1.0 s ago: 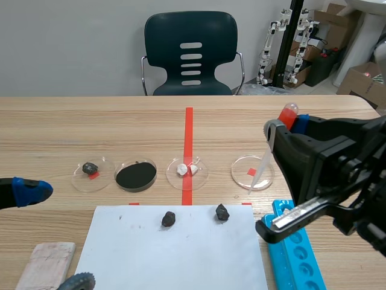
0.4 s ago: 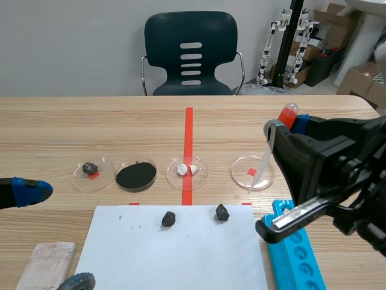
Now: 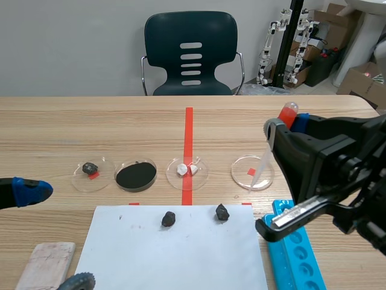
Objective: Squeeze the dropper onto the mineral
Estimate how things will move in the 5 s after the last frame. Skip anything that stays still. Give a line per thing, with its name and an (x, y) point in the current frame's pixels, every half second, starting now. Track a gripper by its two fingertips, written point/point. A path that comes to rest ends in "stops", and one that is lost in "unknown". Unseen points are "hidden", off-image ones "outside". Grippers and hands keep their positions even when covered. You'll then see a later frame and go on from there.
plastic dropper with red bulb: (273, 143) (274, 101) (261, 98) (232, 100) (206, 105) (191, 119) (188, 126) stops
robot's right gripper: (268, 132)/(276, 129) (269, 90)/(276, 87) (258, 89)/(264, 86) (230, 87)/(236, 85) (202, 93)/(207, 91) (186, 106)/(191, 105) (183, 114)/(187, 113) stops

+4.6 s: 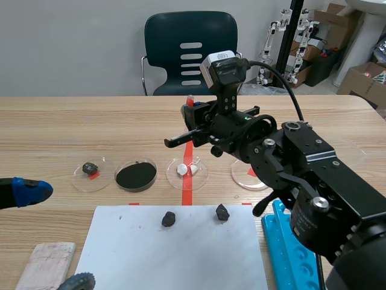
plastic dropper with red bulb: (188, 125) (188, 127) (188, 128) (188, 125) (188, 115) (204, 119) (225, 127) (229, 128) stops
robot's right gripper: (184, 111)/(185, 111) (184, 112)/(186, 112) (184, 113)/(186, 112) (182, 98)/(183, 98) (183, 98)/(184, 97) (197, 111)/(199, 110) (224, 117)/(226, 116) stops

